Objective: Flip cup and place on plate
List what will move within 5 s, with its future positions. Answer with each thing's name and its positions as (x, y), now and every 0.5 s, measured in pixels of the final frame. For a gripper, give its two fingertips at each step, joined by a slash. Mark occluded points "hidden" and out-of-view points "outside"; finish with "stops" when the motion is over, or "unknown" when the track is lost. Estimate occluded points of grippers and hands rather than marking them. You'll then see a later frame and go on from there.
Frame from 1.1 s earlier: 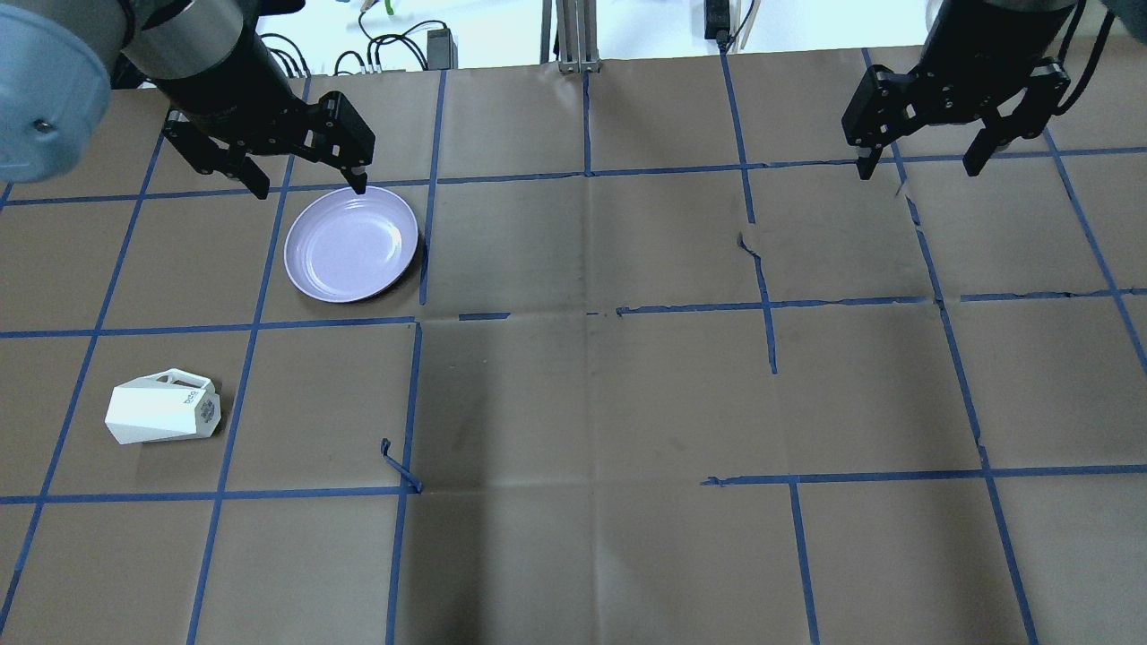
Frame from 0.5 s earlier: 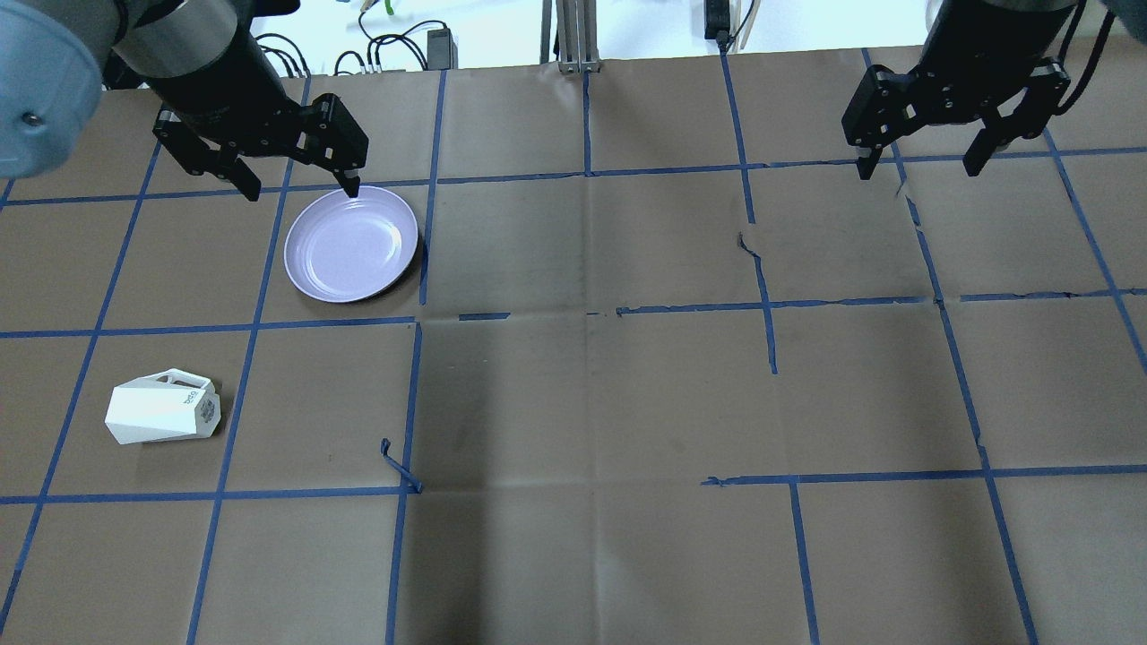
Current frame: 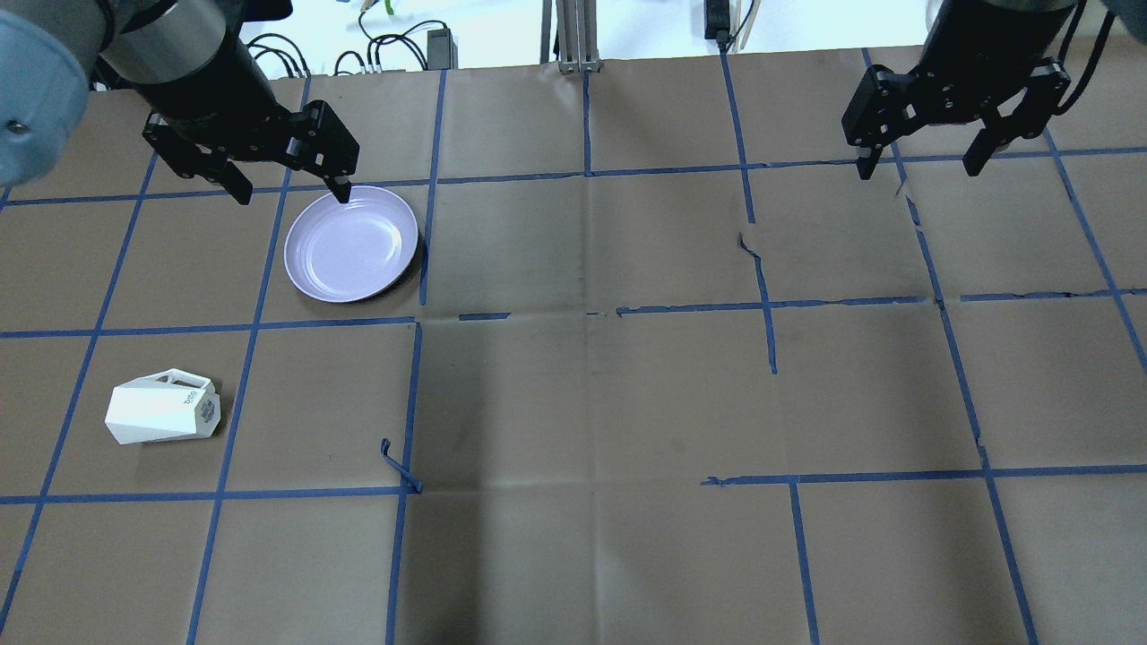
white faceted cup: (163, 408) (163, 408) (163, 408) (163, 408) (163, 408) (163, 408) (163, 408) (164, 407) (150, 387) (154, 329) (198, 275)
robot's left gripper: (252, 195)/(342, 194) (181, 199)/(270, 194) (72, 261)/(150, 253) (38, 322)/(93, 317) (55, 360)/(85, 356) (91, 389)/(102, 386) (126, 396)/(123, 389) (144, 397)/(141, 394) (136, 382)/(136, 381) (135, 319)/(135, 318) (205, 246)/(207, 246)

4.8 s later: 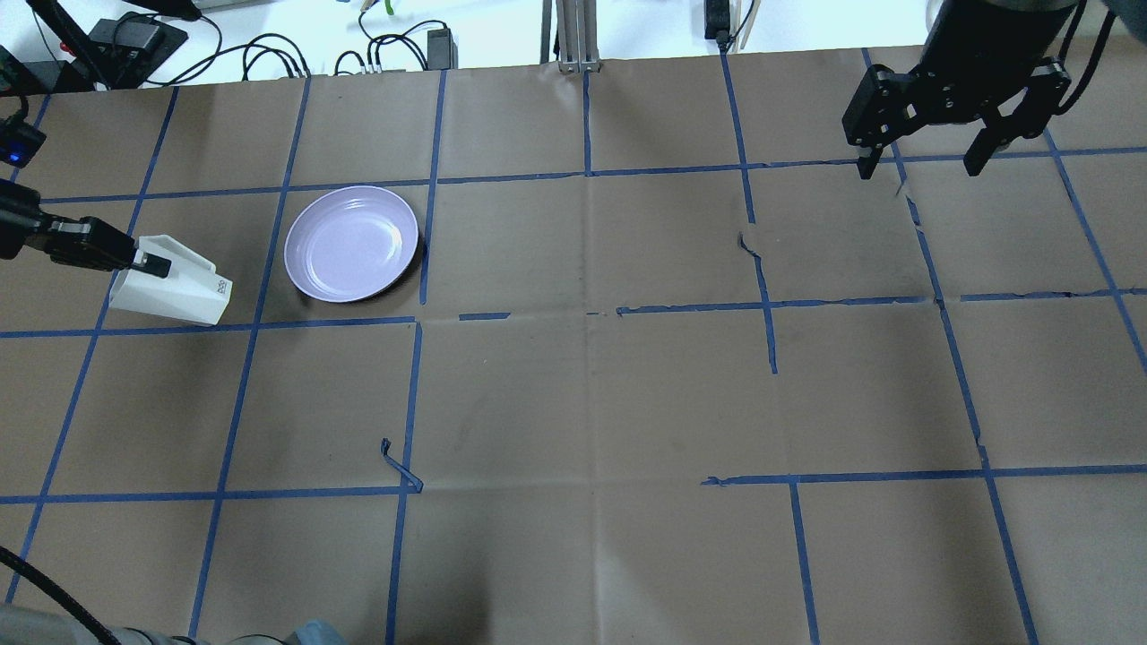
white faceted cup: (170, 285) (230, 264) (289, 243) (333, 243) (341, 249) stops
robot's left gripper: (165, 273)/(167, 272) (254, 224)/(256, 224) (333, 223)/(336, 224) (355, 236)/(358, 237) (360, 242)/(363, 244) (337, 227)/(372, 245) (310, 192)/(374, 208) (295, 174)/(378, 177) (279, 193)/(368, 194) (278, 213)/(368, 211) (274, 209)/(364, 207)

